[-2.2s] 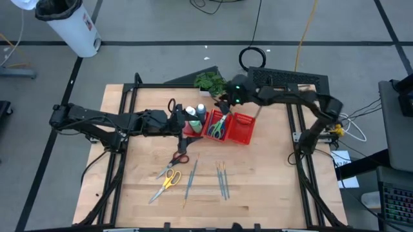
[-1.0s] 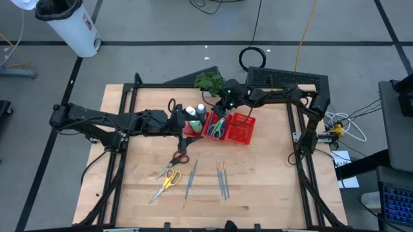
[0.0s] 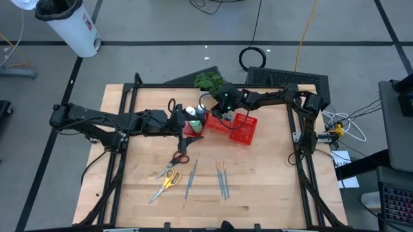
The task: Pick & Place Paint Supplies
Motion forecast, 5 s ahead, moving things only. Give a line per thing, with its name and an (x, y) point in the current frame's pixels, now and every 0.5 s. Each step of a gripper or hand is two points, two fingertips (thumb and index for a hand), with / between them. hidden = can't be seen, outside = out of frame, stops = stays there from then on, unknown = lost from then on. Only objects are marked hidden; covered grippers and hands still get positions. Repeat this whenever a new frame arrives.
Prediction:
red plastic basket: (218, 124) (218, 125) (217, 130) (215, 138) (214, 141) (214, 147) stops
blue paintbrush: (219, 180) (219, 180) (219, 180) (219, 180) (219, 180) (222, 181) (220, 187) (216, 194) (211, 202) (205, 210) (205, 212)
robot's right gripper: (210, 109)/(210, 108) (209, 103)/(209, 103) (219, 115)/(219, 115) (217, 141)/(217, 141) (216, 145)/(216, 145) (218, 150)/(218, 150) (216, 143)/(216, 143) (216, 129)/(217, 125) (219, 132)/(220, 124) (217, 128)/(218, 119) (212, 117)/(212, 110)

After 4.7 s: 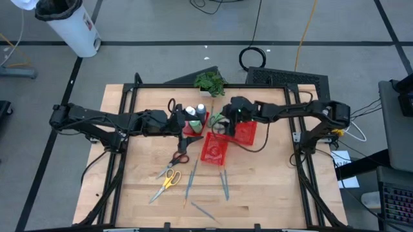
blue paintbrush: (212, 115) (212, 115) (213, 116) (218, 115) (221, 112) (223, 111) (225, 108) (227, 106) (229, 105) (230, 105) (234, 101)
human hand: outside outside outside (237, 228)/(244, 220) (249, 227)/(253, 217) (255, 226)/(258, 215) (257, 226)/(260, 216) (257, 227)/(260, 217) (257, 226)/(260, 217) (258, 227)/(261, 218) outside
robot's right gripper: (217, 121)/(219, 113) (211, 112)/(212, 105) (210, 110)/(212, 103) (223, 107)/(225, 100) (231, 104)/(232, 98) (233, 107)/(233, 101) (237, 103)/(238, 98) (234, 104)/(235, 99) (236, 105)/(236, 102) (239, 105)/(239, 105) (239, 100)/(239, 100)

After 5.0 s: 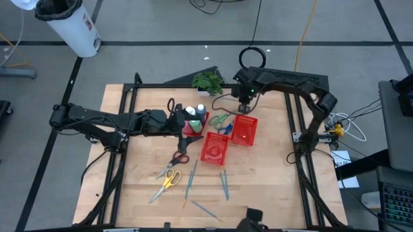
red plastic basket: (244, 130) (244, 130) (244, 130) (244, 130) (244, 130) (244, 130) (247, 131) (257, 136) (258, 131) stops
blue paintbrush: (234, 101) (235, 110) (236, 118) (239, 124) (243, 128) (242, 130) (246, 131) (256, 137) (256, 133) stops
robot's right gripper: (239, 100)/(239, 100) (254, 115)/(254, 115) (244, 133)/(244, 133) (244, 135)/(246, 132) (245, 127)/(249, 122) (256, 123)/(261, 120) (253, 125)/(257, 123) (259, 122)/(260, 122) (262, 120)/(263, 119) (252, 114)/(257, 112) (234, 130)/(234, 123)

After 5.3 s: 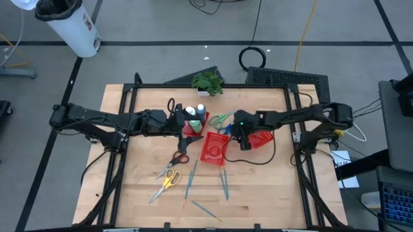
blue-handled scissors: (229, 127) (229, 127) (231, 126) (225, 135) (220, 145) (216, 150) stops
robot's right gripper: (231, 138)/(230, 132) (230, 140)/(229, 135) (231, 136)/(231, 135) (230, 122)/(230, 121) (221, 143)/(221, 143) (220, 160)/(219, 159) (219, 158)/(215, 154) (216, 130)/(214, 124) (225, 114)/(224, 109) (223, 119)/(222, 113) (229, 117)/(228, 110)

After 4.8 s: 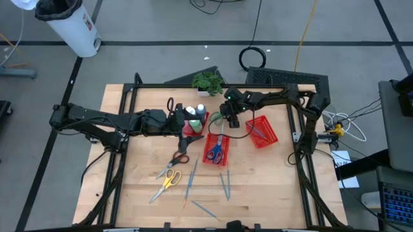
green-handled scissors: (221, 118) (228, 114) (229, 113) (229, 113) (228, 105) (222, 122) (228, 160) (243, 181) stops
blue paintbrush: (223, 183) (223, 183) (223, 183) (223, 183) (223, 183) (223, 183) (223, 183) (207, 183) (204, 180) stops
blue paintbrush: (228, 180) (228, 180) (228, 180) (228, 180) (228, 180) (228, 180) (228, 180) (218, 183) stops
robot's right gripper: (226, 117)/(225, 111) (228, 112)/(228, 105) (230, 116)/(230, 109) (231, 114)/(231, 111) (229, 105)/(229, 101) (223, 117)/(221, 113) (225, 136)/(225, 136) (225, 141)/(224, 137) (248, 183)/(243, 176) (255, 197)/(250, 192) (252, 193)/(247, 189)

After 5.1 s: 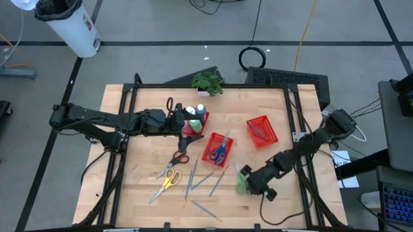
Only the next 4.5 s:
red plastic basket: (217, 150) (217, 150) (217, 150) (217, 150) (218, 150) (218, 150) (218, 147) (217, 135) (217, 130) (217, 128)
green-handled scissors: (241, 180) (241, 175) (231, 167) (221, 148) (215, 149) (215, 149) (214, 146) (213, 135) (214, 129) (215, 127)
blue-handled scissors: (219, 150) (219, 150) (219, 150) (220, 150) (221, 150) (222, 150) (222, 147) (221, 135) (222, 129) (222, 127)
robot's right gripper: (252, 192)/(248, 188) (247, 189)/(246, 189) (231, 181)/(231, 181) (223, 162)/(222, 161) (220, 161)/(218, 157) (215, 173)/(215, 173) (219, 169)/(219, 169) (217, 152)/(217, 152) (217, 149)/(217, 149) (241, 139)/(241, 139)

